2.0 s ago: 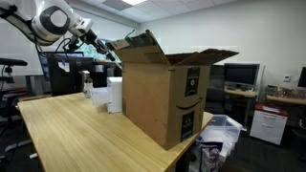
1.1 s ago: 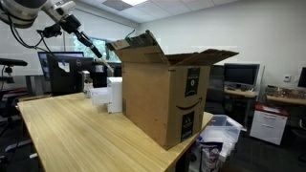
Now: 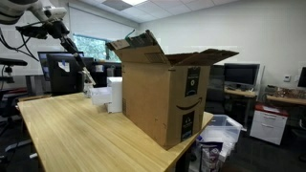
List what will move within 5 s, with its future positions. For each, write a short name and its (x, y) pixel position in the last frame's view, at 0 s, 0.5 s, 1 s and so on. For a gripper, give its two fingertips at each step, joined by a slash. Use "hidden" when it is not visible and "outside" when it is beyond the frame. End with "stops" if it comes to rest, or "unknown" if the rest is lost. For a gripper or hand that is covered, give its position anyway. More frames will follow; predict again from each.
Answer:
white marker with black cap: (88, 75) (88, 82) (98, 84) (107, 86) (107, 87) (103, 91) (103, 94) stops
gripper: (81, 60)/(81, 60) (83, 70)/(83, 70) (92, 72)/(92, 72) (103, 75)/(103, 75) (104, 78)/(105, 76) (102, 80)/(105, 76) (100, 80)/(104, 75) (95, 85)/(97, 80) (92, 86)/(90, 82) (88, 93)/(86, 89) (87, 96)/(86, 94)

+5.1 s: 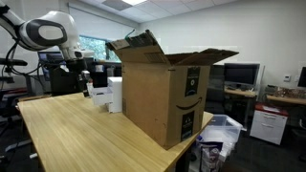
small white plastic drawer: (103, 96) (109, 95) (114, 94) (116, 94) stops
gripper: (87, 97)/(87, 95) (97, 94)/(97, 94) (102, 93)/(102, 93) (104, 92)/(104, 92) (106, 91)/(106, 91) (107, 91)/(107, 90) (102, 91)/(99, 89) (104, 81)/(97, 79) (107, 71)/(97, 70) (110, 64)/(98, 65) (108, 61)/(97, 64)

